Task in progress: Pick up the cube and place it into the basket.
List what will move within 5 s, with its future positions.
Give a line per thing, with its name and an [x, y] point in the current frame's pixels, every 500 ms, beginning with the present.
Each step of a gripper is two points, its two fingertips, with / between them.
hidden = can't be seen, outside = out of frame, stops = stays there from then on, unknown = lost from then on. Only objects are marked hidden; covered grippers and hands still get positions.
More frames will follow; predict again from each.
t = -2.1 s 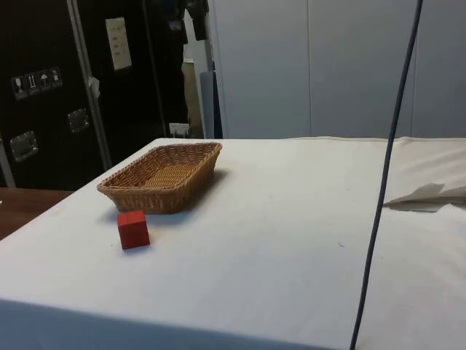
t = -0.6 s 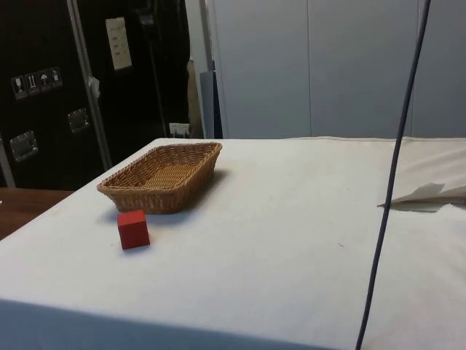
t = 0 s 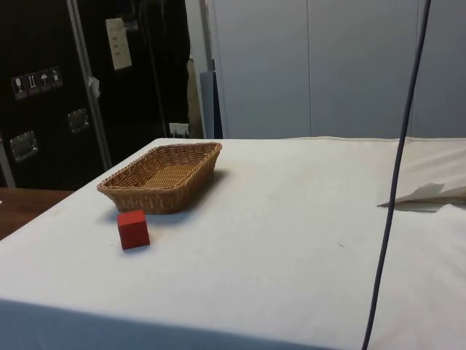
black robot gripper: [134, 42]/[153, 39] [125, 51]/[144, 46] [125, 59]/[142, 52] [111, 73]/[126, 65] [99, 90]/[112, 80] [93, 115]/[108, 101] [94, 134]/[108, 119] [88, 162]/[104, 142] [96, 187]/[107, 164] [107, 201]/[113, 177] [116, 210]/[120, 186]

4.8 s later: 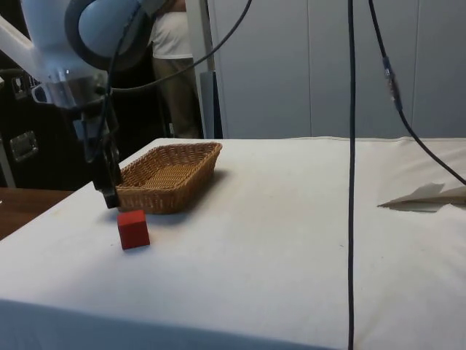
red cube: [133, 230] [133, 230] [133, 230] [133, 230] [133, 230] [133, 229] [131, 224] [124, 204] [118, 179] [113, 155] [111, 136]
black robot gripper: [113, 206]/[117, 182] [122, 216]/[125, 192] [128, 227]/[130, 202] [132, 240]/[133, 214] [133, 246]/[134, 219] [134, 246]/[134, 223] [133, 242]/[133, 221] [126, 221]/[127, 202] [120, 196]/[122, 179] [115, 172]/[118, 156] [112, 152]/[116, 137]

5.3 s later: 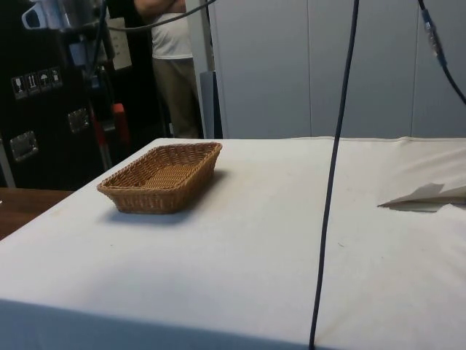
red cube: [110, 125] [118, 115] [126, 112] [133, 109] [136, 110] [139, 110] [142, 111] [148, 110] [153, 109] [157, 110] [157, 114]
black robot gripper: [111, 141]/[115, 127] [117, 129]/[122, 117] [126, 125]/[131, 114] [133, 121]/[138, 112] [134, 122]/[142, 112] [136, 123]/[146, 113] [138, 123]/[150, 114] [142, 122]/[155, 113] [147, 122]/[161, 112] [149, 122]/[165, 113] [149, 126]/[165, 116]

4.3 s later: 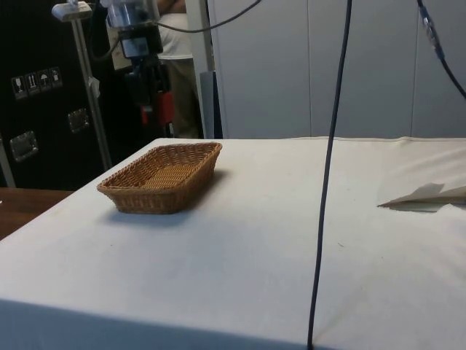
red cube: [157, 109] [157, 112] [157, 116] [159, 127] [161, 139] [164, 149] [167, 161] [171, 170] stops
black robot gripper: [149, 121]/[165, 112] [149, 124]/[165, 115] [149, 128]/[165, 118] [152, 139]/[167, 129] [154, 151]/[169, 140] [157, 161]/[171, 150] [161, 173]/[175, 161] [165, 183]/[178, 170] [165, 186]/[180, 174] [163, 179]/[179, 166] [160, 166]/[176, 153]

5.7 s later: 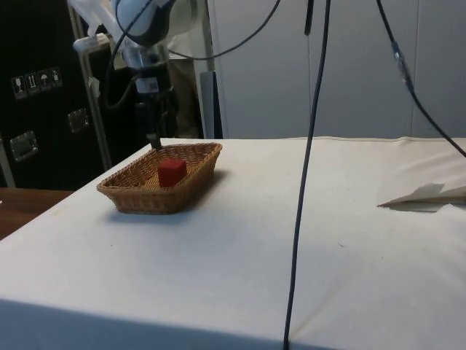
black robot gripper: [157, 148]/[172, 134] [152, 124]/[169, 112] [150, 108]/[165, 97] [149, 98]/[162, 88] [150, 93]/[160, 83] [153, 91]/[162, 81] [158, 88]/[166, 79] [165, 80]/[172, 73] [173, 74]/[180, 68] [185, 73]/[193, 68] [197, 71]/[206, 68]

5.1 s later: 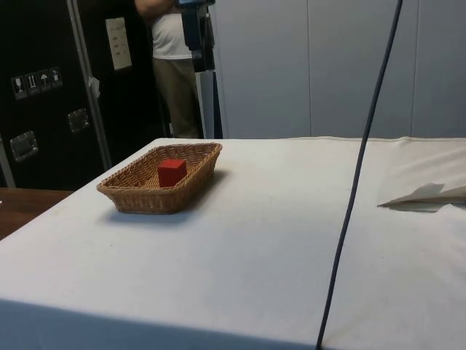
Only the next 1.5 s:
black robot gripper: [199, 71]/[209, 68] [213, 69]/[224, 67] [226, 68]/[237, 67] [237, 66]/[249, 66]

